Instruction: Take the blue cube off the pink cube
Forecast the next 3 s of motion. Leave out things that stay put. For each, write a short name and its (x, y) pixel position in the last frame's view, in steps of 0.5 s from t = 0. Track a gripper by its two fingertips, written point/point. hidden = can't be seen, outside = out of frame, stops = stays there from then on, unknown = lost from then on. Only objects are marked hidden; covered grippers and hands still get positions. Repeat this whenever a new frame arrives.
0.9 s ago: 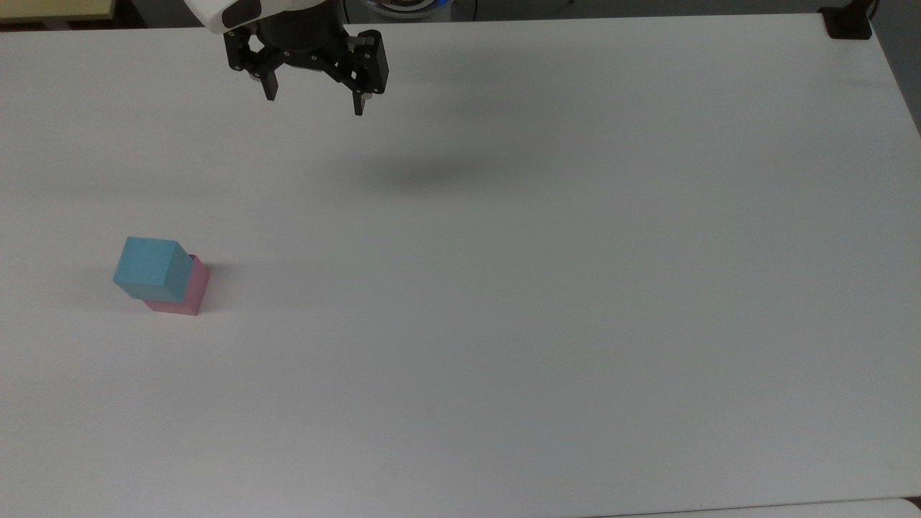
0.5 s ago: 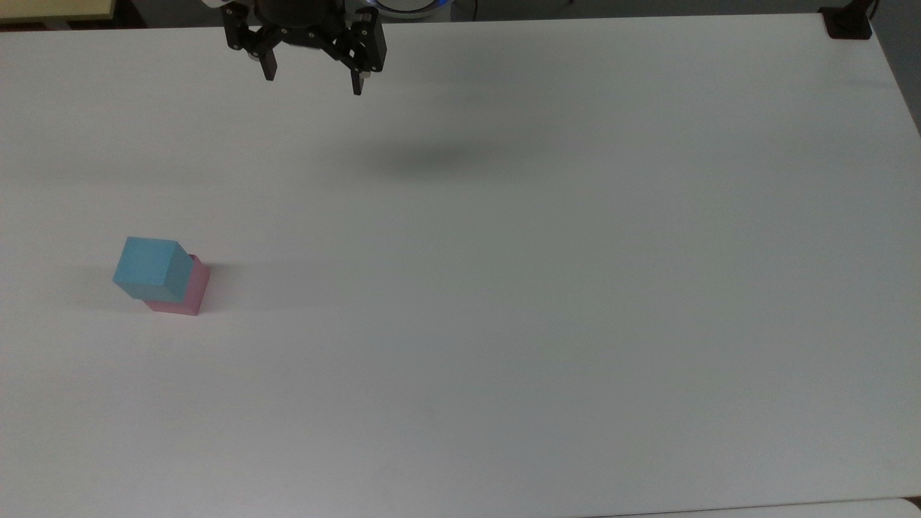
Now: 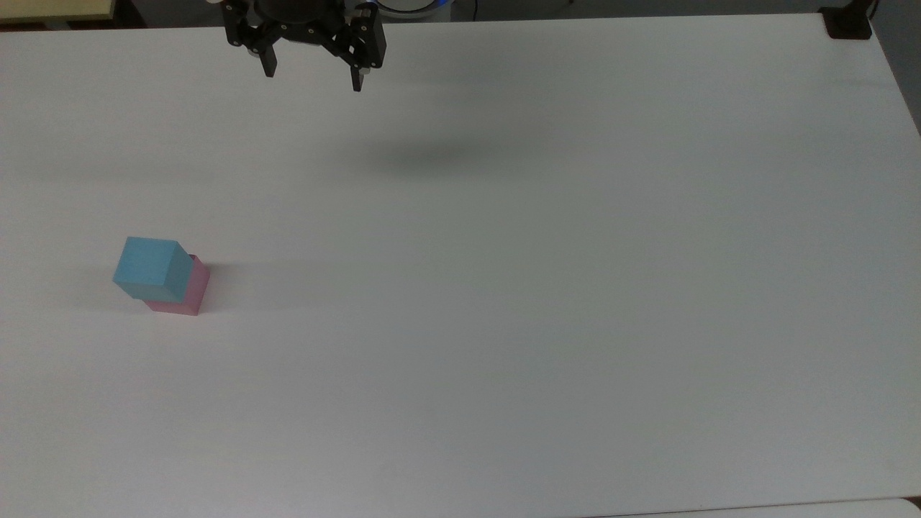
blue cube: (153, 269) (153, 269) (153, 269) (153, 269) (189, 276) (350, 280) (427, 277)
gripper: (274, 73)/(353, 86) (185, 112)/(265, 120) (114, 203)/(187, 217) (121, 245)/(188, 262) (139, 258)/(184, 268) (344, 269)/(387, 269) (401, 263)/(456, 262)

